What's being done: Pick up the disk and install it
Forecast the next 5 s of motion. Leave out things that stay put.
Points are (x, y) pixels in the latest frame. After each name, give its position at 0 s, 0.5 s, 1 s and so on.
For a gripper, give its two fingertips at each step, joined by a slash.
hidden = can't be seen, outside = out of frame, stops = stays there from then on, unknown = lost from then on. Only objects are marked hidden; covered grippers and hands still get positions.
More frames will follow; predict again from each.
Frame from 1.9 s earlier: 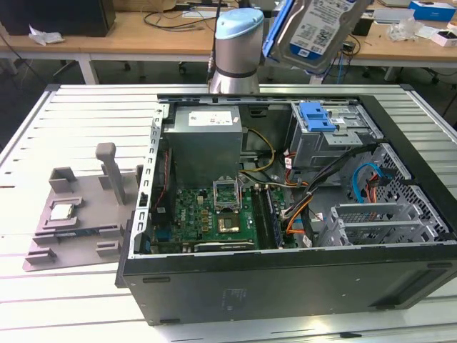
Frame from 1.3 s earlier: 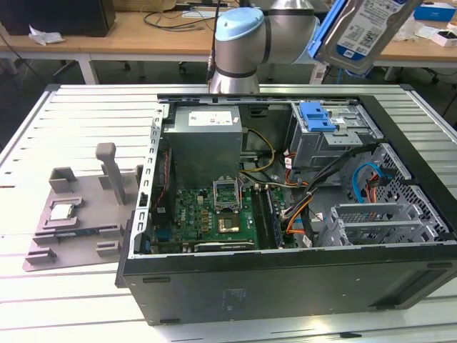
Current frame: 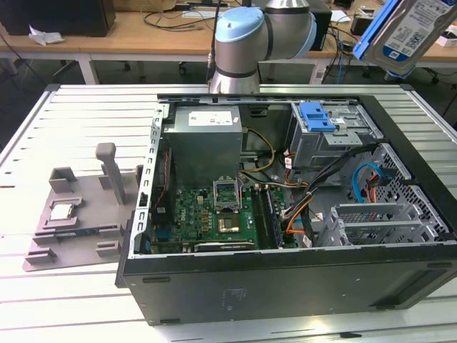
hard disk in blue caddy: (418, 19) (432, 19) (445, 19) (456, 19) (456, 19) (456, 19) (456, 19) (456, 19) (456, 19) (456, 21) (456, 27)

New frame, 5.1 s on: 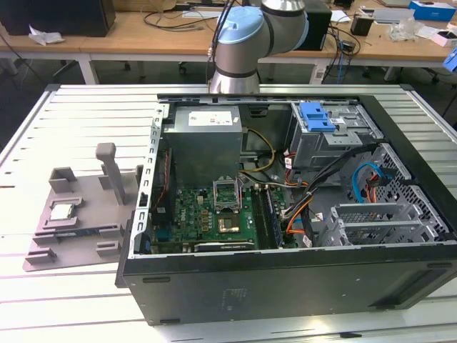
hard disk in blue caddy: (456, 29) (456, 38) (456, 49) (456, 60) (456, 70) (456, 82) (454, 91) (447, 98) (433, 102) (421, 105) (410, 108)
gripper: outside outside outside outside outside outside outside outside (450, 84)/outside (430, 86)/(443, 98) (408, 89)/(420, 101)

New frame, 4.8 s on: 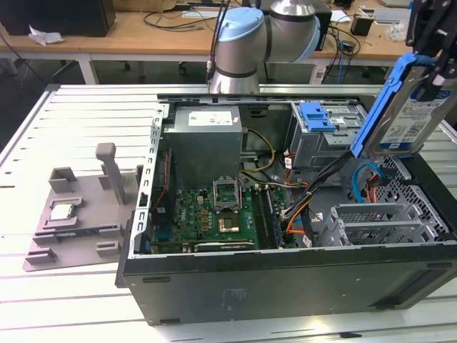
hard disk in blue caddy: (413, 107) (405, 108) (399, 106) (396, 104) (397, 101) (403, 99) (414, 98) (412, 100) (409, 102) (406, 105) (404, 107)
gripper: (415, 88)/(427, 100) (402, 90)/(414, 102) (402, 87)/(414, 98) (403, 84)/(416, 96) (406, 80)/(418, 91) (408, 79)/(419, 91) (422, 79)/(434, 90) (427, 80)/(439, 92) (422, 83)/(434, 94) (413, 86)/(423, 97) (405, 88)/(415, 99)

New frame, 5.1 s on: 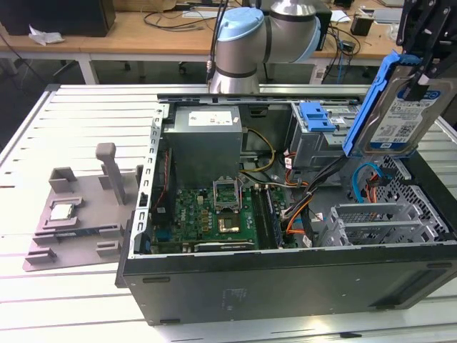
hard disk in blue caddy: (403, 107) (403, 108) (403, 108) (403, 108) (408, 106) (413, 104) (418, 106) (422, 116) (426, 125) (430, 135) (434, 144)
gripper: (403, 88)/(414, 100) (402, 89)/(412, 100) (402, 89)/(412, 100) (402, 89)/(412, 101) (409, 76)/(420, 87) (413, 75)/(424, 87) (423, 85)/(435, 98) (432, 95)/(445, 109) (436, 104)/(450, 119) (438, 114)/(453, 130) (444, 122)/outside

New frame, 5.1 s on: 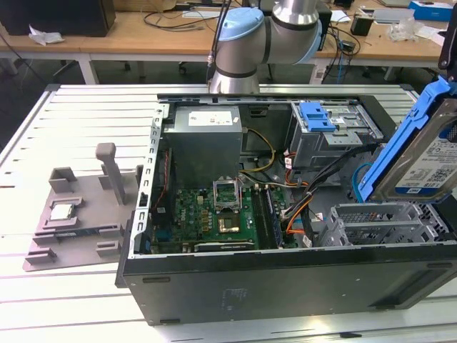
hard disk in blue caddy: (434, 144) (435, 145) (435, 146) (435, 146) (433, 151) (428, 158) (422, 164) (418, 165) (414, 166) (410, 166) (408, 168)
gripper: (445, 123)/outside (445, 124)/outside (445, 125)/outside (445, 125)/outside (444, 128)/outside (439, 136)/(453, 154) (432, 142)/(446, 159) (426, 145)/(439, 162) (421, 146)/(434, 163) (417, 144)/(429, 161) (415, 147)/(426, 163)

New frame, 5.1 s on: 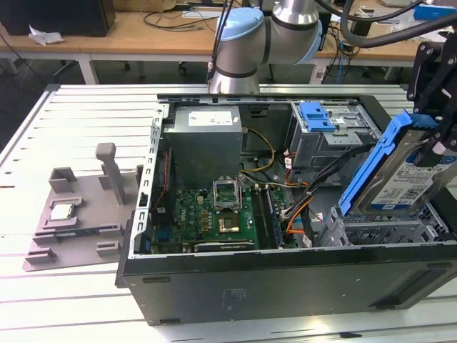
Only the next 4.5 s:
hard disk in blue caddy: (408, 169) (405, 174) (403, 178) (402, 180) (394, 191) (366, 228) stops
gripper: (414, 147)/(426, 164) (410, 153)/(421, 169) (406, 157)/(417, 174) (403, 160)/(414, 177) (402, 161)/(413, 178) (401, 158)/(415, 180) (401, 159)/(415, 180) (406, 168)/(408, 171) stops

